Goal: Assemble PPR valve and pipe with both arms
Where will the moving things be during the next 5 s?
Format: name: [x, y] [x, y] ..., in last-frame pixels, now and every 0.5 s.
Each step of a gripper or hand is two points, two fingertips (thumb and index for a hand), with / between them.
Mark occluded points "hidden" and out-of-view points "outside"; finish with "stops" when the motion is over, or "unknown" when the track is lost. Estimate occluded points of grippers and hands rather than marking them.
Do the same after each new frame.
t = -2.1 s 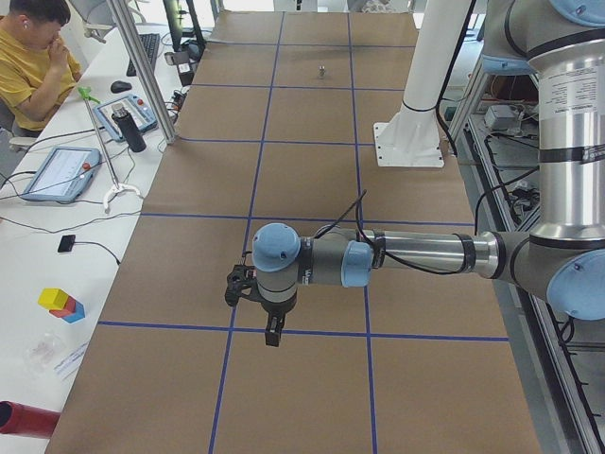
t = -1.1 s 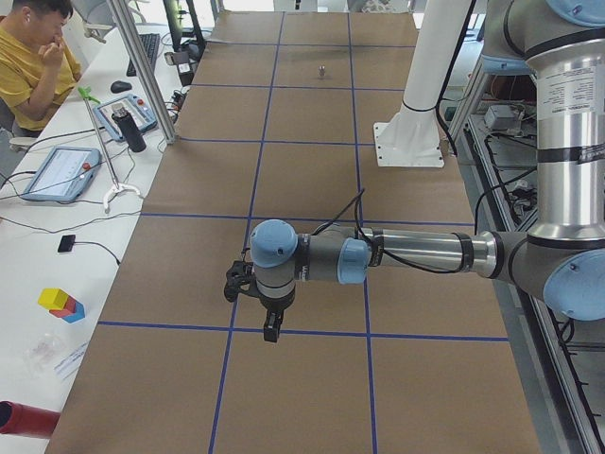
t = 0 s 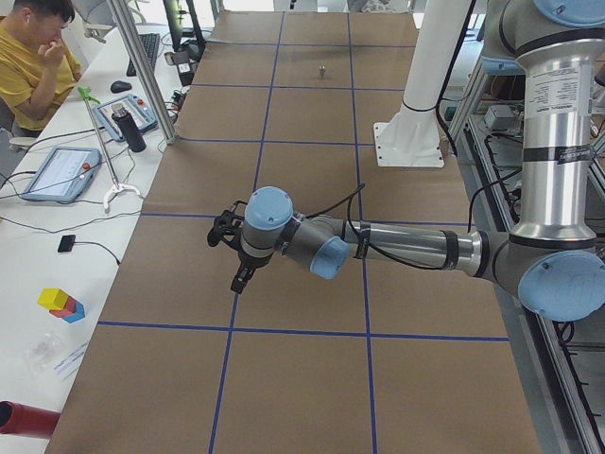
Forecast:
white PPR valve: hidden [285, 243] [285, 243] [285, 243] [285, 243] [285, 243] [286, 217] [287, 188] [289, 159] [290, 140] [291, 131]
robot's left gripper: [240, 286]/[257, 258] [254, 255]/[266, 230] [268, 248]/[275, 225] [280, 247]/[286, 226] [282, 250]/[289, 229] [283, 251]/[288, 233] [283, 242]/[287, 231] [276, 214]/[279, 205] [286, 165]/[287, 157] [289, 137]/[288, 130] [293, 135]/[291, 128]

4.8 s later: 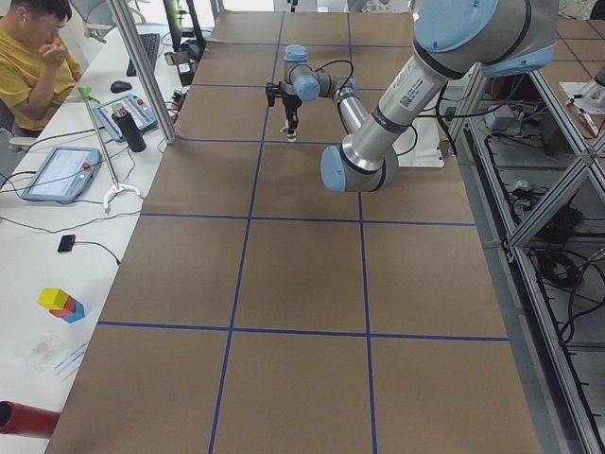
hand on the left: [51, 46]/[58, 44] [52, 50]/[59, 50] [53, 54]/[61, 56] [46, 60]/[54, 64] [30, 70]/[38, 74] [21, 61]/[27, 60] [19, 32]/[20, 22] [19, 26]/[18, 14] stops
hand on the right: outside outside outside [57, 56]/[52, 60] outside outside [12, 30]/[6, 26] [12, 30]/[6, 26] [12, 30]/[6, 26] outside outside
robot's left gripper: [291, 134]/[289, 127] [293, 137]/[292, 130] [294, 137]/[292, 125] [289, 132]/[289, 117] [273, 159]/[280, 143] [241, 227]/[259, 208] [231, 320]/[254, 290] [244, 339]/[259, 304] stops
robot's right gripper: [293, 15]/[290, 7] [293, 15]/[290, 7] [293, 15]/[290, 7] [293, 15]/[290, 7] [293, 16]/[290, 8] [294, 23]/[293, 16] [300, 39]/[300, 32] [309, 50]/[309, 42] [315, 66]/[315, 58] [319, 72]/[319, 64] [322, 74]/[322, 68]

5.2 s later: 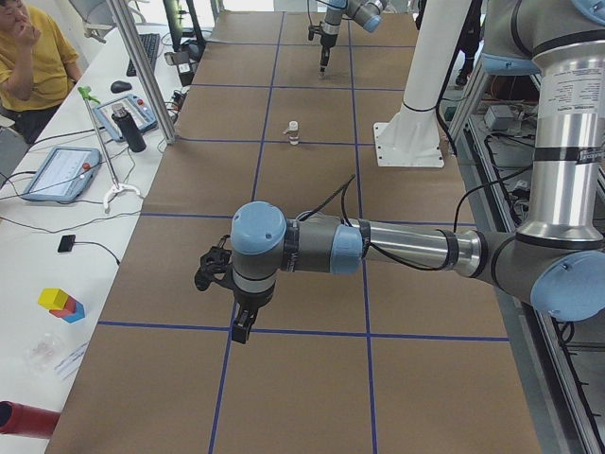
small metal pipe fitting: [321, 72] [321, 72] [316, 74] [307, 77] [298, 81] [294, 91] [290, 102] [290, 110] [293, 115] stops
robot's left gripper: [244, 337]/[259, 301] [247, 339]/[262, 304] [249, 341]/[264, 305] [256, 346]/[269, 310] [274, 351]/[277, 312] [279, 348]/[280, 310] stops
robot's right gripper: [323, 74]/[322, 68] [323, 74]/[323, 70] [322, 72]/[322, 70] [313, 75]/[313, 72] [299, 80]/[300, 77] [293, 82]/[295, 79] [288, 99]/[290, 95] [292, 112]/[294, 108] [297, 118]/[299, 114] stops

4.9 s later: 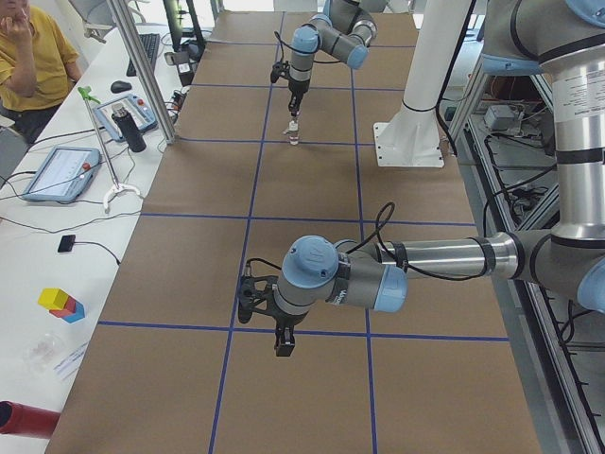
hand on the left: [14, 23]/[20, 12] [23, 29]/[28, 22] [31, 36]/[37, 32] [29, 37]/[36, 36] [27, 38]/[35, 39] outside outside outside [18, 161]/[14, 169] stops
robot's left gripper: [278, 347]/[279, 309] [278, 347]/[279, 309] [278, 347]/[279, 309] [278, 347]/[279, 309] [278, 347]/[279, 309] [278, 346]/[278, 308] [277, 346]/[278, 308] [278, 346]/[279, 308] [281, 345]/[281, 309] [279, 334]/[283, 300] [283, 335]/[291, 302]
robot's right gripper: [294, 117]/[296, 113] [293, 117]/[295, 112] [293, 118]/[295, 113] [294, 118]/[296, 114] [293, 120]/[295, 115] [292, 122]/[294, 118] [292, 123]/[295, 115] [278, 112]/[284, 98] [251, 73]/[255, 61] [249, 40]/[248, 29] [268, 23]/[266, 13]

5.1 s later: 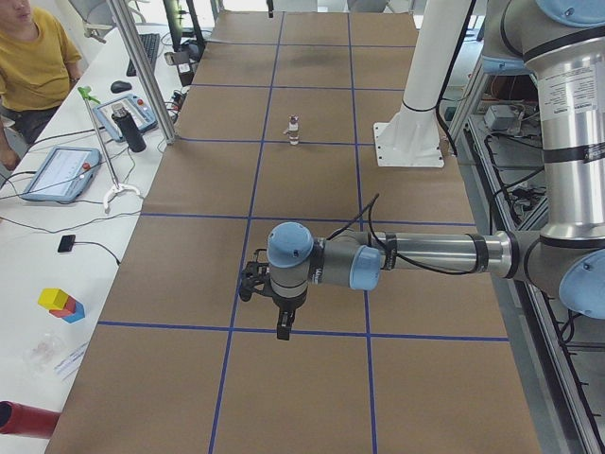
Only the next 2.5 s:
hand on the left: [20, 160]/[15, 169] [20, 159]/[16, 168] [20, 159]/[16, 168] [27, 129]/[28, 136] [37, 88]/[43, 94] [45, 56]/[56, 61]
robot's right gripper: [272, 21]/[269, 12] [289, 18]/[288, 9] [300, 15]/[300, 7] stops

